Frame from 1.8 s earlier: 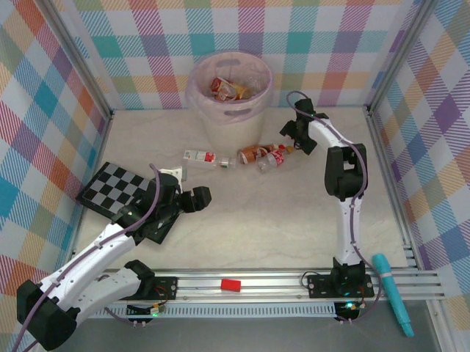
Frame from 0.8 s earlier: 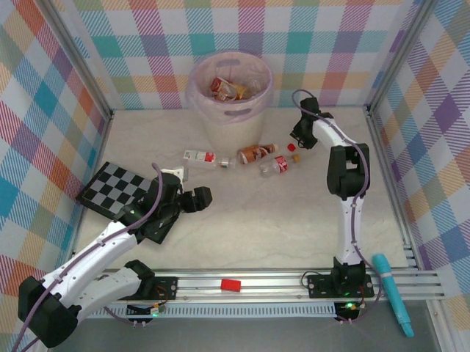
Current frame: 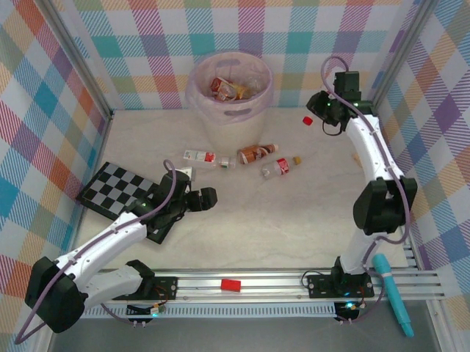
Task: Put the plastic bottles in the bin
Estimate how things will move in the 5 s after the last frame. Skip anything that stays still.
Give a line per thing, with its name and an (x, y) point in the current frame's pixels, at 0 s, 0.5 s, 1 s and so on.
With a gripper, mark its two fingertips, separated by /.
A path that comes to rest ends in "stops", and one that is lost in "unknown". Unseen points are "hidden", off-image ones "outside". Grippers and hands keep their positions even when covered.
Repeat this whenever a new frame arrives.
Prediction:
clear bottle with red cap: (322, 101) (299, 71) (266, 53) (245, 57) (240, 70) (239, 75) stops
robot's right gripper: (311, 105)/(319, 110) (293, 84)/(301, 89) (249, 66)/(258, 68) (238, 71)/(248, 72) (230, 76)/(247, 76) (233, 70)/(255, 68) (256, 77)/(282, 77) (286, 122)/(311, 130) (282, 148)/(302, 163) (271, 159)/(289, 175) (272, 160)/(286, 174)

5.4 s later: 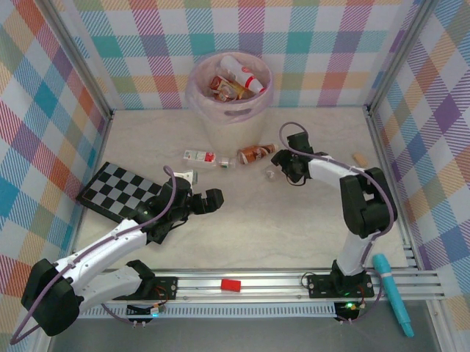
clear bottle with yellow cap: (283, 164) (291, 137) (299, 109) (288, 79) (275, 54) (264, 62) (253, 78) (254, 84) stops
robot's left gripper: (198, 198)/(220, 195) (199, 200)/(222, 197) (202, 200)/(225, 197) (202, 199)/(224, 196) (199, 197)/(221, 194) (198, 198)/(220, 195) (198, 198)/(221, 195) (198, 199)/(221, 196) (198, 197)/(220, 192) (190, 187)/(210, 176) (189, 179)/(204, 161)
robot's right gripper: (276, 162)/(288, 172) (294, 144)/(306, 153) (294, 114)/(309, 114) (281, 85)/(294, 81) (267, 54)/(279, 50) (253, 68)/(263, 64) (244, 76)/(263, 68) (244, 66)/(264, 57) (256, 90)/(281, 83) (279, 119)/(304, 111) (279, 172)/(300, 169)

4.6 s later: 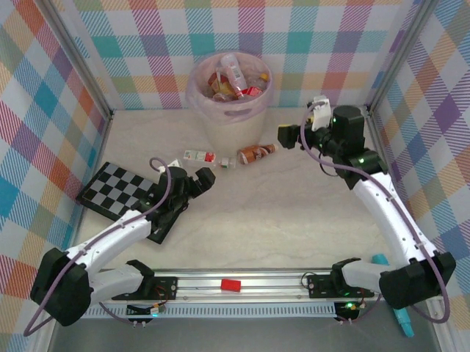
clear square bottle with white and red label: (209, 159) (209, 159) (209, 159) (209, 158) (209, 158) (209, 158) (211, 158) (213, 157) (211, 157) (207, 157) (189, 142)
robot's left gripper: (190, 186)/(209, 174) (189, 178)/(202, 160) (191, 172)/(198, 152) (194, 164)/(198, 146) (195, 162)/(198, 148) (186, 156)/(190, 143) (187, 157)/(199, 137) (192, 166)/(201, 145) (198, 162)/(205, 143) (197, 162)/(203, 147) (174, 142)/(182, 127)
robot's right gripper: (280, 128)/(305, 121) (279, 178)/(300, 176) (285, 189)/(306, 188) (287, 194)/(309, 194) (288, 194)/(311, 194) (289, 194)/(311, 195) (289, 194)/(312, 195) (292, 194)/(316, 196) (293, 197)/(316, 199) stops

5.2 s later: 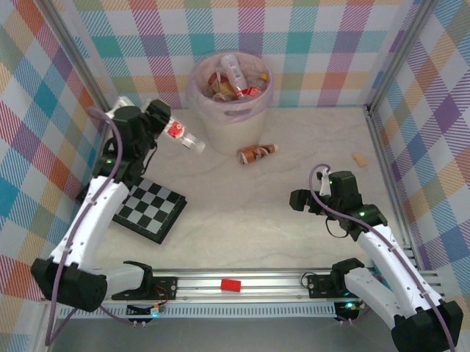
clear bottle with red cap: (235, 76) (235, 76) (235, 76) (235, 75) (237, 73) (238, 72) (238, 72) (241, 70) (247, 69) stops
clear square bottle with white and red label: (174, 128) (168, 91) (187, 68) (205, 63) (213, 81) (214, 81) (216, 82) stops
robot's left gripper: (153, 120)/(163, 106) (147, 78)/(159, 65) (167, 55)/(177, 44) (192, 52)/(204, 43) (199, 73)/(216, 64) (187, 59)/(207, 52) (204, 66)/(212, 63) (217, 76)/(222, 75) (214, 78)/(227, 76) (197, 68)/(213, 65) (180, 139)/(198, 134)
robot's right gripper: (293, 197)/(317, 199) (294, 197)/(318, 199) (299, 200)/(324, 202) (299, 200)/(324, 202) (300, 201)/(325, 203) (300, 201)/(325, 203) (300, 201)/(325, 203) (296, 199)/(321, 202) (296, 198)/(320, 201) (289, 188)/(312, 195) (270, 165)/(288, 176)

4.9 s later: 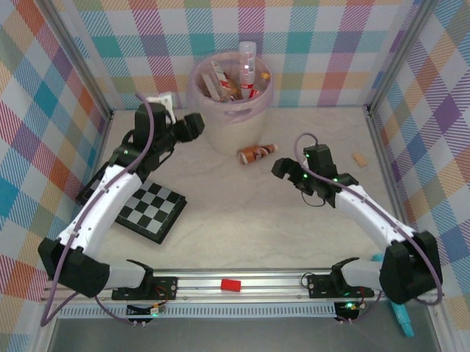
clear bottle with red cap: (248, 69) (248, 69) (248, 69) (247, 69) (246, 68) (245, 68) (244, 67) (243, 67) (240, 68) (233, 69) (233, 69)
brown coffee bottle: (256, 153) (256, 153) (257, 153) (258, 152) (262, 148) (266, 145) (261, 122) (254, 93) (247, 73) (243, 84) (243, 85)
robot's left gripper: (182, 122)/(200, 119) (181, 185)/(198, 176) (180, 187)/(195, 177) (179, 187)/(194, 177) (181, 188)/(195, 178) (181, 188)/(195, 178) (181, 186)/(196, 177) (186, 185)/(200, 175) (185, 180)/(200, 171) stops
robot's right gripper: (275, 169)/(295, 181) (257, 155)/(271, 167) (248, 152)/(260, 165) (245, 150)/(256, 161) (249, 150)/(256, 157) (256, 151)/(264, 156) (269, 143)/(279, 146) (268, 96)/(280, 96) (251, 75)/(261, 77) (241, 71)/(249, 74) (237, 75)/(246, 77)

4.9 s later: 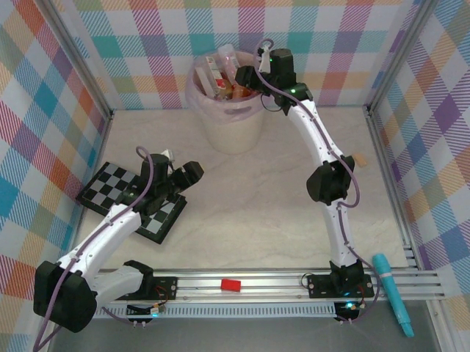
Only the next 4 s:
robot's left gripper: (185, 179)/(200, 169) (179, 170)/(198, 163) (159, 162)/(187, 158) (137, 183)/(166, 180) (140, 181)/(166, 177) (143, 176)/(168, 171) stops
robot's right gripper: (238, 74)/(245, 77) (257, 65)/(274, 67) (291, 105)/(317, 103) (304, 164)/(331, 161) (304, 185)/(329, 182) (306, 173)/(331, 171) (311, 170)/(335, 170) stops

